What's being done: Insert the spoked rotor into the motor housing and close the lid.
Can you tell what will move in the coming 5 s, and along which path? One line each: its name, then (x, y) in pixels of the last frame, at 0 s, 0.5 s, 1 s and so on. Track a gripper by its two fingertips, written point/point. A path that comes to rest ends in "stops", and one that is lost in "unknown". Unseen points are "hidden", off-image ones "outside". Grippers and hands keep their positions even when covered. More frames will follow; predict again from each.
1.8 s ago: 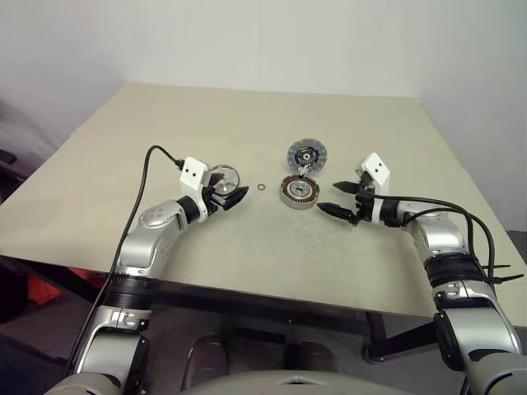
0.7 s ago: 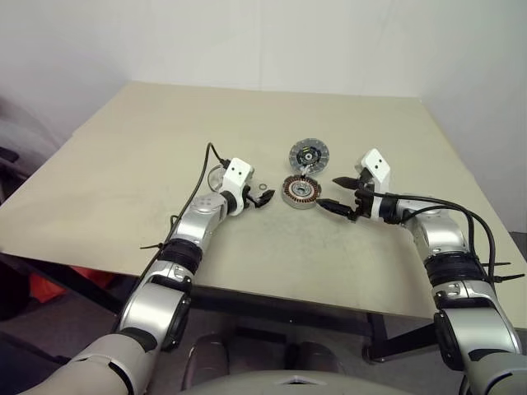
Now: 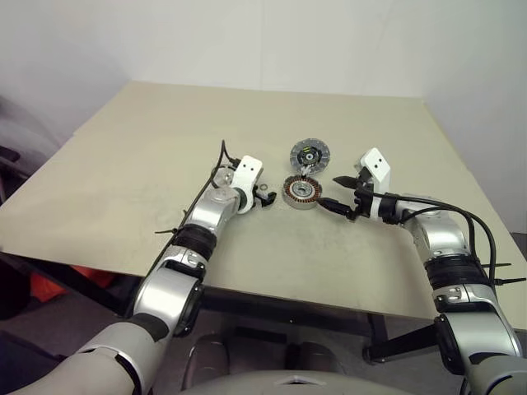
small metal ring: (263, 187) (267, 187) (267, 187) (267, 187) (267, 187) (267, 187) (267, 187) (266, 182) (275, 170) (308, 185) (308, 187)
left gripper: (255, 186)/(276, 193) (259, 185)/(278, 191) (260, 189)/(281, 194) (260, 188)/(277, 193) (260, 187)/(276, 191) (264, 185)/(273, 190) (265, 185)/(271, 188) (264, 180)/(269, 182) (273, 168)/(278, 170) (306, 183)/(310, 187) (306, 184)/(309, 189)
right gripper: (333, 179)/(316, 200) (333, 177)/(315, 197) (333, 175)/(315, 195) (334, 173)/(316, 192) (336, 172)/(317, 192) (337, 172)/(318, 191) (338, 171)/(319, 189) stops

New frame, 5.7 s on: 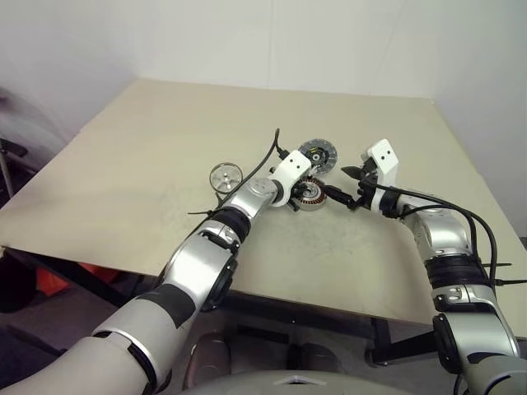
left gripper: (306, 187)/(309, 191) (306, 187)/(309, 191) (306, 187)/(310, 190) (307, 185)/(313, 189) (316, 171)/(321, 174) (235, 183)/(240, 187) (225, 184)/(231, 188) (225, 186)/(230, 189) (224, 189)/(230, 192) stops
right gripper: (341, 169)/(321, 188) (341, 169)/(322, 187) (341, 171)/(321, 188) (342, 172)/(322, 189) (341, 172)/(321, 189) (300, 164)/(282, 176) (295, 180)/(291, 185) stops

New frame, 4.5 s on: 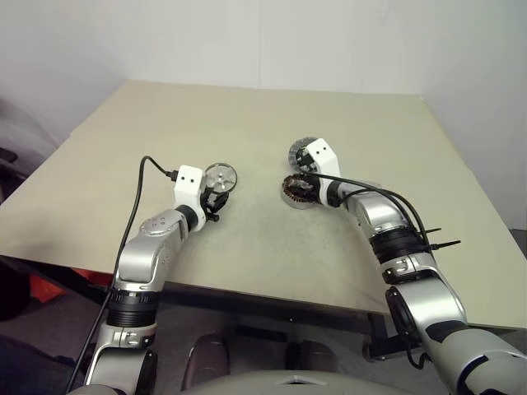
left gripper: (224, 191)/(230, 193) (225, 191)/(231, 193) (225, 191)/(231, 193) (223, 189)/(229, 192) (219, 187)/(224, 189) stops
right gripper: (291, 184)/(289, 188) (293, 183)/(291, 186) (296, 183)/(293, 186) (298, 185)/(295, 189) (297, 187)/(294, 191) (296, 190)/(293, 193) (300, 185)/(297, 189) (299, 184)/(297, 188) (296, 184)/(294, 187) (298, 174)/(295, 178) (302, 178)/(299, 182)

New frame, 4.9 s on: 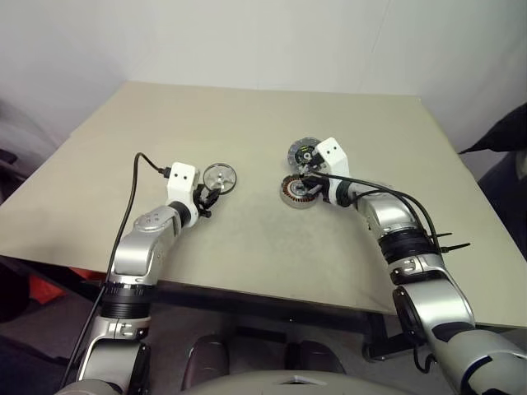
left gripper: (216, 188)/(221, 190) (215, 189)/(220, 191) (215, 189)/(220, 191) (215, 190)/(220, 191) (217, 190)/(221, 192) (217, 190)/(221, 192) (217, 190)/(221, 192) (214, 189)/(219, 191) (183, 187)/(187, 189) (207, 180)/(211, 185) (224, 178)/(227, 182)
right gripper: (302, 178)/(300, 181) (300, 181)/(298, 185) (300, 175)/(297, 179) (297, 181)/(295, 184) (301, 171)/(298, 174) (307, 170)/(304, 173) (296, 185)/(294, 188) (306, 167)/(304, 170) (312, 164)/(310, 167) stops

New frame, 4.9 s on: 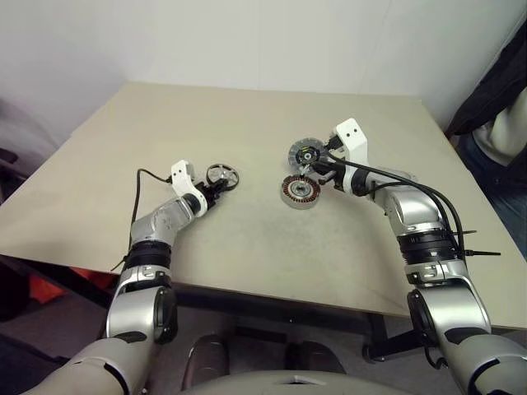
spoked rotor: (222, 177) (222, 177) (224, 171) (256, 164) (294, 170) (308, 179) (308, 182) (308, 184) (310, 187) stops
left gripper: (224, 178)/(227, 182) (224, 178)/(226, 181) (223, 172)/(225, 176) (253, 164)/(254, 167) (287, 169)/(289, 172) (301, 178)/(302, 181) (301, 181)/(303, 184) (302, 182)/(304, 186) (304, 182)/(306, 188) (299, 175)/(298, 183) (262, 174)/(263, 178)
right gripper: (312, 164)/(310, 167) (316, 161)/(314, 165) (318, 160)/(316, 163) (330, 160)/(328, 163) (341, 162)/(338, 165) (345, 163)/(343, 165) (346, 162)/(343, 164) (346, 162)/(343, 164) (346, 161)/(343, 164) (344, 161)/(342, 164) (317, 178)/(315, 181)

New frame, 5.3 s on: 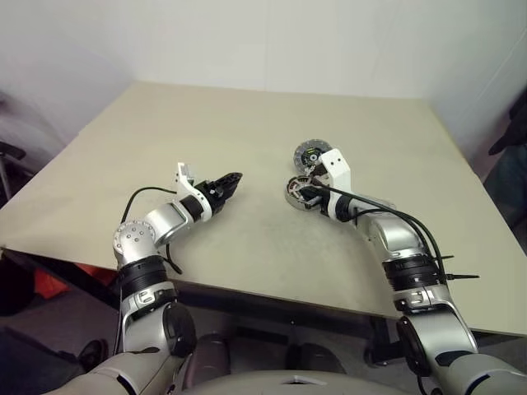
spoked rotor: (305, 189) (307, 188) (307, 189) (307, 189) (305, 189) (301, 188) (297, 187) (296, 184) (297, 181) (291, 192) (286, 200)
motor housing with copper coils: (305, 193) (307, 191) (306, 193) (306, 193) (305, 192) (301, 191) (297, 190) (296, 187) (296, 184) (290, 196) (286, 204)
round lid with circuit board: (314, 156) (317, 157) (318, 157) (318, 157) (316, 156) (312, 156) (308, 155) (312, 155) (321, 156) (318, 165) (314, 173)
left gripper: (240, 173)/(242, 175) (240, 170)/(243, 173) (239, 173)/(242, 175) (237, 172)/(240, 174) (237, 174)/(240, 177) (234, 178)/(237, 180) (231, 177)/(233, 179) (230, 177)/(232, 179) (231, 179)/(234, 181) stops
right gripper: (301, 188)/(299, 191) (306, 179)/(303, 183) (319, 180)/(317, 183) (314, 167)/(311, 170) (313, 175)/(310, 179) (320, 199)/(317, 204) (319, 206)/(316, 211) (314, 204)/(311, 209) (308, 195)/(306, 200) (297, 203)/(296, 209) (289, 208)/(287, 216)

